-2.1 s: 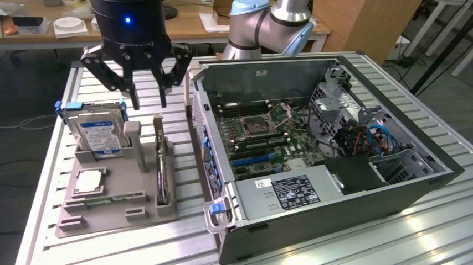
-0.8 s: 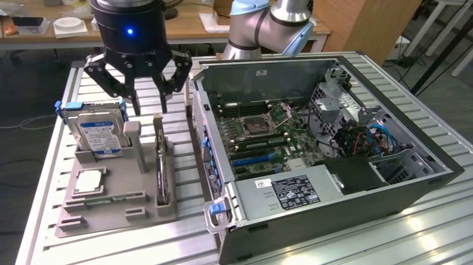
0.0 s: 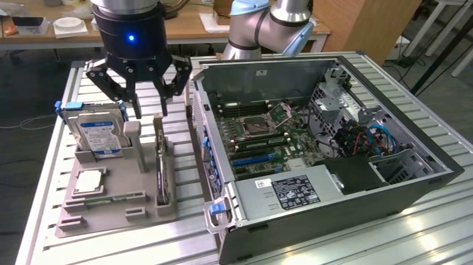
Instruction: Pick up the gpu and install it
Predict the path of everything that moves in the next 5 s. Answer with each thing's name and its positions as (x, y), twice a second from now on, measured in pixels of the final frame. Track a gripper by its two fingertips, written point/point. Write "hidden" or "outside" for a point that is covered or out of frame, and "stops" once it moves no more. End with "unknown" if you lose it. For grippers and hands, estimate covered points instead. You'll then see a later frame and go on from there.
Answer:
gripper: (164, 114)/(140, 116) (164, 117)/(141, 119) (165, 120)/(142, 122) (165, 123)/(143, 125) (165, 125)/(143, 127) (166, 126)/(143, 128) (166, 127)/(144, 130) (166, 130)/(144, 133) (167, 133)/(144, 136) (167, 136)/(145, 139) (167, 138)/(145, 141)

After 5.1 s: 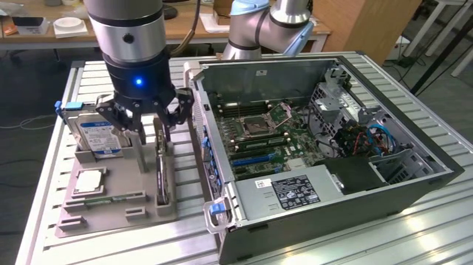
gripper: (167, 139)/(145, 142) (167, 142)/(145, 145) (168, 144)/(146, 147) (168, 148)/(146, 151) (168, 151)/(147, 154) (169, 152)/(147, 155) (169, 152)/(147, 155) (169, 152)/(147, 155) (169, 154)/(147, 157) (169, 157)/(148, 160) (169, 160)/(148, 163)

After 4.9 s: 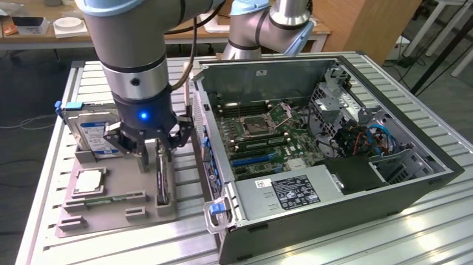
gripper: (169, 159)/(148, 162) (169, 162)/(149, 165) (169, 164)/(149, 167) (170, 165)/(149, 168) (170, 167)/(150, 170) (170, 169)/(150, 172) stops

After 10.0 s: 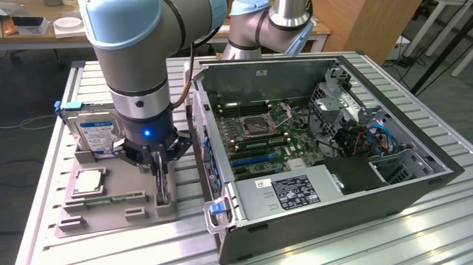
graphics card: (160, 162) (159, 159) (159, 157) (158, 154) (157, 151) (157, 147) (156, 144) (156, 142) (155, 140) (155, 137) (154, 134)
gripper: (164, 170)/(156, 172) (164, 168)/(155, 169) (164, 165)/(155, 166) (163, 162)/(154, 163) (162, 158)/(153, 159) (162, 154)/(152, 156) (161, 151)/(152, 152) (161, 149)/(151, 150) (160, 147)/(151, 148) (160, 144)/(150, 145) (159, 141)/(149, 142)

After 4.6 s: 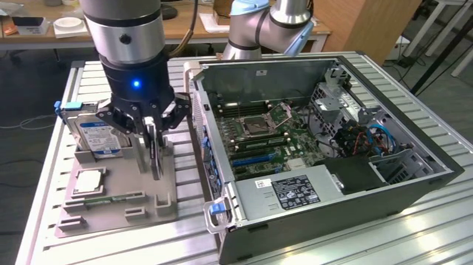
graphics card: (154, 136) (154, 134) (153, 131) (153, 128) (152, 126) (152, 124) (151, 121) (151, 119) (150, 114) (148, 108) (146, 101)
gripper: (160, 143)/(150, 144) (159, 140)/(149, 141) (159, 137)/(149, 138) (158, 135)/(148, 136) (158, 133)/(147, 134) (157, 131)/(147, 132) (157, 128)/(147, 130) (157, 126)/(146, 127) (156, 121)/(145, 122) (155, 114)/(144, 116) (153, 106)/(142, 107)

